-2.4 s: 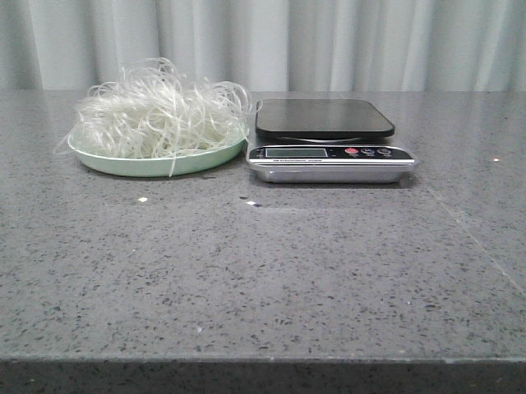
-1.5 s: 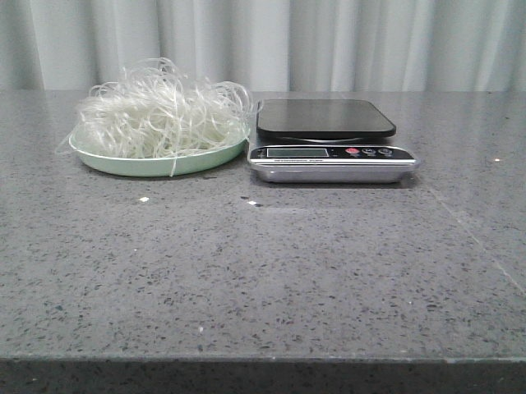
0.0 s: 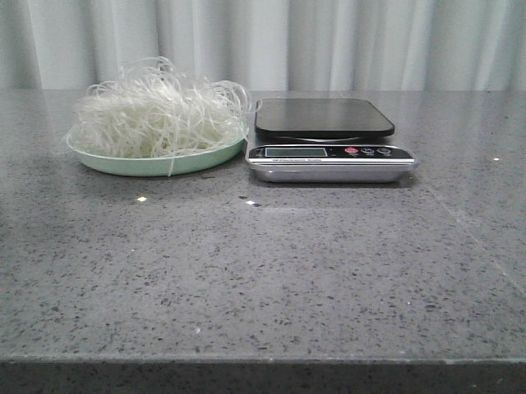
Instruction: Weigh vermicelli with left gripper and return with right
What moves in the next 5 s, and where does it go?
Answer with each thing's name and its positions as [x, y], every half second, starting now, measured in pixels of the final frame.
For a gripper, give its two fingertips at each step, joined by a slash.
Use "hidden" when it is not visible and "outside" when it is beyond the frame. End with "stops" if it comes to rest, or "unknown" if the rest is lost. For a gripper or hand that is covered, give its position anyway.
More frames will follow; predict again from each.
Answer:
white vermicelli bundle: [161, 115] [162, 118] [162, 121] [212, 60] [304, 66] [324, 89] stops
left gripper: outside [130, 92]/[195, 107] [148, 111]/[189, 122] [195, 27]/[235, 36] [284, 29]/[328, 38] [294, 62]/[358, 76] outside outside outside outside outside

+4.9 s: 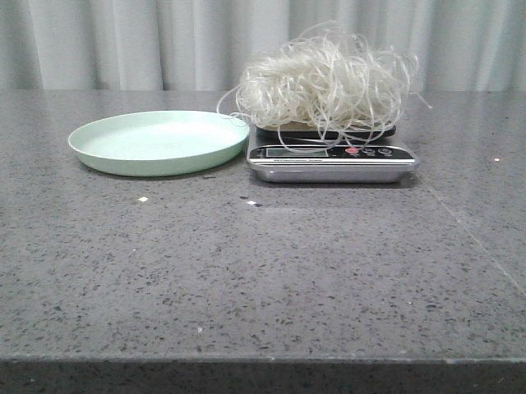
white vermicelli bundle: [325, 85] [325, 85] [325, 85] [325, 85] [326, 86] [324, 89] [284, 56] [218, 21] [190, 64] [162, 107] [156, 116]
right gripper: outside outside outside outside outside [299, 75]/[342, 65] [302, 93]/[339, 79] outside outside outside outside

